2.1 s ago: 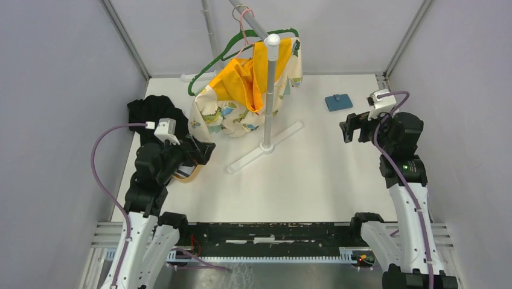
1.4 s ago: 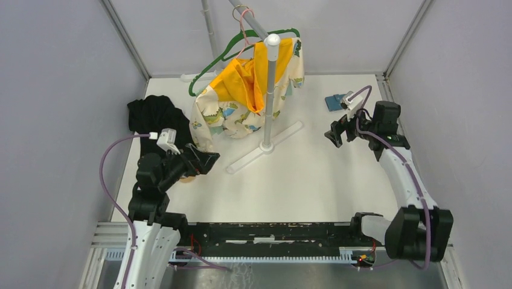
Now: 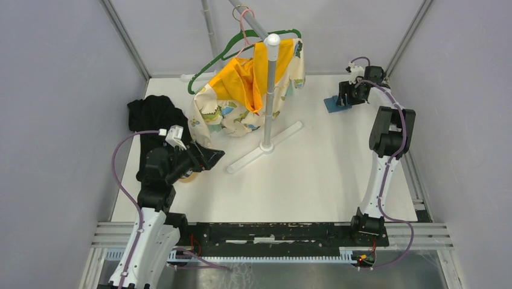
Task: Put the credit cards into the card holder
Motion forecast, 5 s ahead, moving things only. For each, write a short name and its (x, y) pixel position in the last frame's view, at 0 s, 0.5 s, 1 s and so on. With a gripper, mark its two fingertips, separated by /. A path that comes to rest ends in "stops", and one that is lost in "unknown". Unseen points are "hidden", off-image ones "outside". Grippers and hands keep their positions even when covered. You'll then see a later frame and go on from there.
blue card holder: (338, 103) (330, 129) (319, 175) (314, 188) (313, 191) (313, 192) (313, 192) (312, 192) (309, 191) (303, 185) (302, 185)
robot's left gripper: (212, 153)/(223, 152) (246, 173)/(256, 178) (269, 191)/(279, 201) (273, 191)/(285, 200) (279, 193)/(288, 198) (287, 191)/(295, 195) (290, 191)/(298, 194) (291, 194)/(298, 196) (284, 192)/(294, 197) (285, 192)/(295, 193) (295, 189)/(300, 189)
robot's right gripper: (338, 104)/(349, 102) (339, 123)/(341, 123) (327, 168)/(328, 168) (319, 179)/(321, 163) (309, 187)/(307, 172) (309, 187)/(309, 175) (308, 191)/(309, 179) (307, 189)/(307, 186) (303, 187)/(303, 186) (299, 179)/(299, 178) (299, 180)/(299, 180)

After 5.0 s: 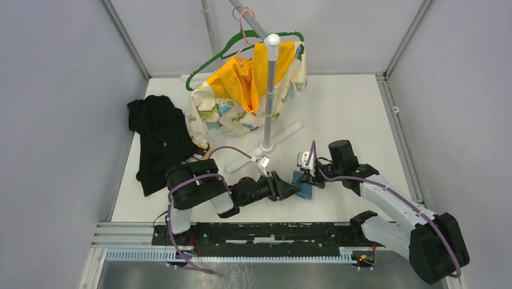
blue card holder: (302, 185) (297, 183) (289, 184) stops
robot's left gripper: (295, 189)/(300, 189) (292, 190)/(292, 190) (282, 187)/(291, 190) (270, 182)/(286, 191) (277, 181)/(286, 185) (279, 183)/(279, 183) (274, 178)/(274, 178) (278, 174)/(278, 174) (268, 169)/(278, 173) (261, 161)/(278, 168) (274, 183)/(283, 190)
robot's right gripper: (299, 180)/(299, 180) (297, 178)/(297, 178) (287, 179)/(287, 179) (286, 181)/(286, 181) (285, 181)/(285, 181) (293, 186)/(291, 169) (297, 196)/(295, 190) (299, 198)/(297, 194) (299, 197)/(297, 194) (298, 195)/(296, 191) (297, 193)/(295, 185)

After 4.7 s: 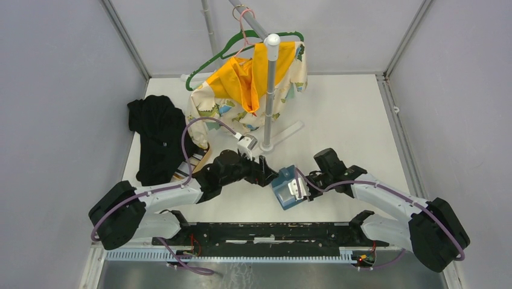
robot's left gripper: (264, 168)/(278, 175) (276, 187)/(286, 195) (272, 183)/(285, 194) (274, 183)/(286, 195) (276, 182)/(287, 192) (277, 182)/(287, 191) (276, 183)/(287, 193) (274, 183)/(287, 198) (280, 185)/(290, 198) (282, 186)/(287, 192) (285, 189)/(289, 193)
robot's right gripper: (298, 194)/(296, 189) (297, 194)/(295, 185) (296, 190)/(296, 189) (295, 186)/(295, 186) (295, 186)/(295, 186) (295, 187)/(295, 187) (295, 187)/(295, 187) (294, 187)/(294, 186) (295, 186)/(295, 186) (295, 185)/(295, 184) (300, 192)/(297, 179)

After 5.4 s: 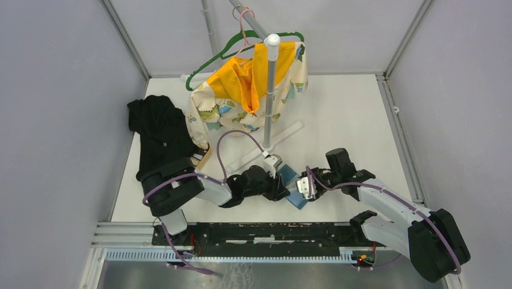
robot's left gripper: (286, 191)/(290, 193) (286, 191)/(290, 192) (286, 190)/(292, 192) (278, 186)/(286, 189) (270, 180)/(280, 184) (258, 180)/(274, 187) (263, 177)/(277, 183) (272, 178)/(277, 180) (273, 185)/(273, 185) (271, 191)/(271, 191) (270, 190)/(270, 190)
robot's right gripper: (301, 191)/(298, 178) (299, 191)/(296, 177) (295, 181)/(294, 171) (292, 179)/(293, 173) (288, 177)/(289, 173) (288, 179)/(289, 172) (289, 178)/(291, 173) (290, 176)/(292, 171) (292, 172)/(296, 161) (294, 188)/(292, 181) (295, 202)/(293, 197)

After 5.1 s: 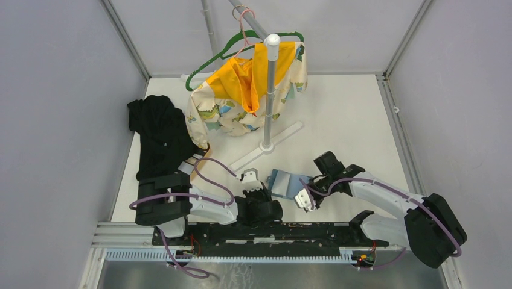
wooden tray with cards: (192, 163) (192, 163) (192, 163) (192, 163) (192, 163) (192, 163) (194, 163) (200, 162) (206, 164) stops
robot's left gripper: (270, 190)/(270, 190) (272, 192)/(274, 191) (271, 196)/(278, 195) (257, 190)/(277, 193) (209, 159)/(229, 155) (199, 150)/(217, 146) (211, 150)/(218, 149) (214, 158)/(220, 156) (223, 168)/(229, 166) (218, 170)/(228, 168) (213, 164)/(232, 160)
robot's right gripper: (296, 202)/(294, 200) (300, 200)/(299, 199) (297, 198)/(296, 197) (291, 187)/(290, 185) (285, 186)/(285, 183) stops

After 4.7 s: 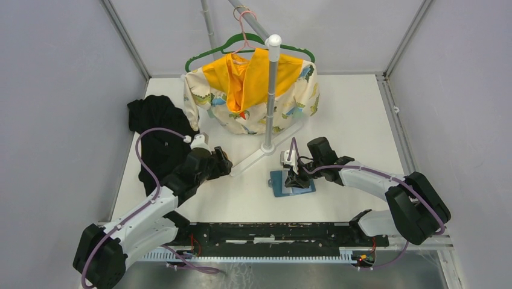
wooden tray with cards: (208, 166) (208, 167) (208, 167) (210, 169) (210, 170) (208, 169) (207, 172) (210, 181) (227, 190) (239, 192) (247, 190)
robot's left gripper: (215, 167)/(231, 164) (212, 164)/(230, 159) (206, 167)/(224, 161) (217, 162)/(230, 158) (227, 162)/(231, 161) (229, 161)/(229, 161) (224, 165)/(224, 165) (229, 178)/(229, 178) (243, 194)/(243, 194) (268, 192)/(268, 192) (270, 189)/(281, 191)

